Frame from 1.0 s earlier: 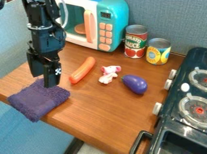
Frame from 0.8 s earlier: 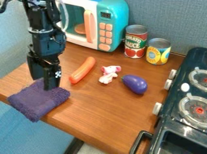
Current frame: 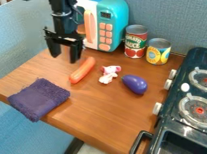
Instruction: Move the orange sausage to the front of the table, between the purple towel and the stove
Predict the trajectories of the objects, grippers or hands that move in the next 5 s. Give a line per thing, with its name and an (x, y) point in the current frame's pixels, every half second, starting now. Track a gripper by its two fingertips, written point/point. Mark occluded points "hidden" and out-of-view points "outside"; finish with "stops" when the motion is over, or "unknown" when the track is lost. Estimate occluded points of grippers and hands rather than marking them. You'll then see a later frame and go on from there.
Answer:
orange sausage: (83, 70) (83, 70) (83, 70) (84, 71) (85, 72) (86, 72) (95, 94) (106, 106) (110, 111) (111, 113) (112, 115)
black robot gripper: (56, 57)/(74, 62) (68, 63)/(86, 68) (69, 69)/(86, 76) (71, 72)/(86, 78) (73, 75)/(86, 81) (74, 78)/(86, 84) (84, 100)/(95, 107) (93, 113)/(104, 120) (97, 115)/(109, 123) (97, 110)/(111, 121) (97, 106)/(113, 118)

